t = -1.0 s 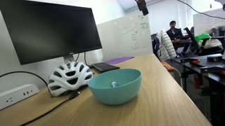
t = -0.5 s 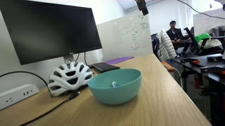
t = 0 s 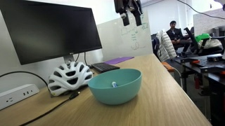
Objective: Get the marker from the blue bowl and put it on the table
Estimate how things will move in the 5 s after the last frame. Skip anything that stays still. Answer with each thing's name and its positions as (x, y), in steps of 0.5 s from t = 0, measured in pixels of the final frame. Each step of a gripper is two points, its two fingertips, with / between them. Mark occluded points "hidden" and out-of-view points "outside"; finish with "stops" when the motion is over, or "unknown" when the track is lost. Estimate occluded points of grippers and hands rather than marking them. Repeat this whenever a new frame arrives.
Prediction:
white marker with blue cap: (115, 87) (115, 87) (115, 87) (115, 87) (115, 87) (115, 86) (114, 85) (110, 57) (126, 49) (137, 59) (139, 66)
gripper: (138, 26)/(127, 25) (140, 44)/(122, 49) (143, 61)/(119, 69) (132, 74)/(106, 82) (125, 85)/(104, 92) (118, 92)/(111, 94) (118, 89)/(112, 91) (112, 56)/(107, 57) (128, 50)/(125, 51) (140, 59)/(137, 60) (140, 63)/(136, 64)

